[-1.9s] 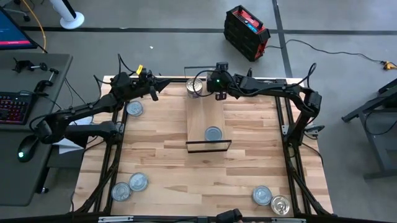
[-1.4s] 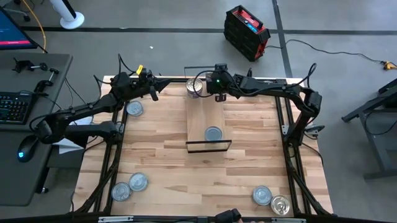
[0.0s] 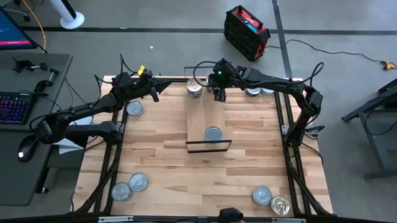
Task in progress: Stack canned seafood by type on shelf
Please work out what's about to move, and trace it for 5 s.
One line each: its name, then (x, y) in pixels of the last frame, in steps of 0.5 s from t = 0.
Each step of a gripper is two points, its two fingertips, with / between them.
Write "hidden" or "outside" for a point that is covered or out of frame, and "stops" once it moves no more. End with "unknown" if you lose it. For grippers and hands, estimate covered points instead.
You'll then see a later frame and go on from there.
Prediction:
robot's left gripper: (172, 81)/(172, 81) (172, 81)/(172, 81) (172, 81)/(172, 81) (177, 83)/(177, 83) (188, 74)/(188, 74) (195, 75)/(195, 75) (195, 78)/(195, 78) (197, 83)/(197, 83) (198, 101)/(198, 101) (188, 92)/(188, 92) (185, 91)/(185, 91)
robot's right gripper: (212, 88)/(214, 77) (212, 84)/(214, 73) (212, 91)/(215, 81) (229, 77)/(234, 69) (228, 92)/(232, 87) (223, 75)/(227, 71) (218, 77)/(222, 73) (214, 78)/(214, 78) (217, 81)/(217, 81) (216, 87)/(216, 87) (231, 84)/(231, 84)

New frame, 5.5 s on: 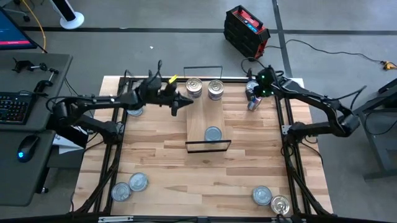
silver can with colorful label: (254, 103) (253, 107) (252, 112) (247, 118) (241, 124) (241, 125) (241, 126) (241, 135) (244, 150) (248, 155) (248, 155)
robot's left gripper: (193, 102)/(193, 102) (191, 103)/(191, 103) (193, 112)/(193, 112) (194, 130)/(194, 130) (183, 152)/(183, 152) (172, 145)/(172, 145) (178, 143)/(178, 143) (182, 156)/(182, 156) (181, 170)/(181, 170) (190, 162)/(190, 162) (208, 180)/(208, 180)
robot's right gripper: (253, 91)/(253, 91) (254, 95)/(254, 95) (256, 103)/(256, 103) (252, 112)/(252, 112) (244, 116)/(244, 116) (240, 114)/(240, 114) (239, 117)/(239, 117) (239, 127)/(239, 127) (239, 145)/(239, 145) (245, 143)/(245, 143) (256, 146)/(256, 146)

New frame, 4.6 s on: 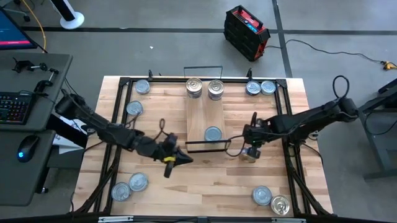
silver can with colorful label: (249, 155) (248, 155) (246, 156) (243, 158) (238, 163) (231, 170) (229, 174) (229, 175) (229, 175) (229, 175) (220, 178)
robot's left gripper: (193, 162)/(193, 162) (211, 179)/(211, 179) (217, 183)/(217, 183) (225, 177)/(225, 177) (222, 179)/(222, 179) (221, 179)/(221, 179) (225, 172)/(225, 173) (231, 170)/(229, 180) (228, 166)/(227, 177) stops
robot's right gripper: (250, 142)/(250, 142) (255, 147)/(255, 147) (251, 151)/(251, 151) (245, 153)/(245, 153) (236, 157)/(236, 157) (232, 166)/(232, 166) (231, 166)/(231, 166) (245, 162)/(245, 162) (250, 160)/(250, 160) stops

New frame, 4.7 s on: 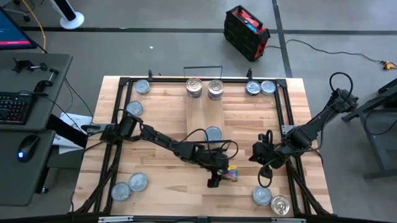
silver can with colorful label: (230, 175) (214, 180) (199, 186) (192, 180) (199, 128) (199, 85) (191, 80) (189, 80) (190, 81) stops
robot's left gripper: (227, 169)/(226, 180) (226, 169)/(225, 177) (203, 171)/(200, 180) (188, 174)/(188, 182) (194, 123)/(196, 129) (191, 75)/(193, 74) (185, 80)/(187, 77) (183, 81)/(186, 77) (184, 82)/(187, 78) (188, 82)/(191, 78) (188, 83)/(191, 79)
robot's right gripper: (249, 160)/(249, 160) (250, 160)/(250, 160) (250, 159)/(250, 159) (254, 161)/(254, 161) (254, 158)/(254, 158) (250, 149)/(250, 149) (243, 136)/(243, 136) (240, 131)/(240, 131) stops

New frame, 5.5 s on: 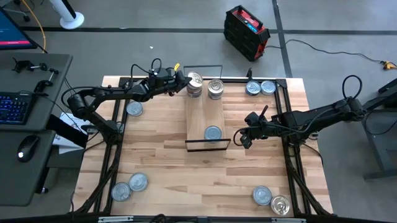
robot's left gripper: (189, 83)/(192, 79) (189, 83)/(192, 79) (190, 81)/(193, 78) (188, 83)/(192, 79) (189, 83)/(192, 79) (190, 84)/(193, 81) (190, 84)/(193, 82) (188, 85)/(194, 80) (191, 87)/(196, 82) (189, 91)/(194, 84) (187, 90)/(192, 82)
robot's right gripper: (240, 132)/(240, 132) (240, 132)/(240, 132) (240, 132)/(240, 132) (240, 132)/(240, 132) (234, 127)/(234, 127) (208, 101)/(208, 101) (199, 95)/(199, 95) (202, 89)/(202, 89) stops

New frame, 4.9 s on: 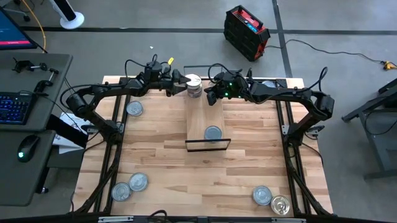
robot's left gripper: (187, 89)/(191, 81) (188, 91)/(193, 83) (188, 89)/(192, 81) (192, 102)/(194, 106) (195, 117)/(198, 124) (174, 164)/(179, 173) (163, 176)/(163, 189) (160, 180)/(157, 196) (165, 180)/(160, 197) (171, 170)/(172, 185) (166, 169)/(169, 183)
robot's right gripper: (204, 90)/(204, 90) (204, 90)/(204, 90) (205, 91)/(205, 91) (221, 93)/(221, 93) (243, 120)/(243, 120) (244, 142)/(244, 142) (243, 179)/(243, 179) (248, 191)/(248, 191) (257, 199)/(257, 199) (267, 205)/(267, 205) (263, 200)/(263, 200)

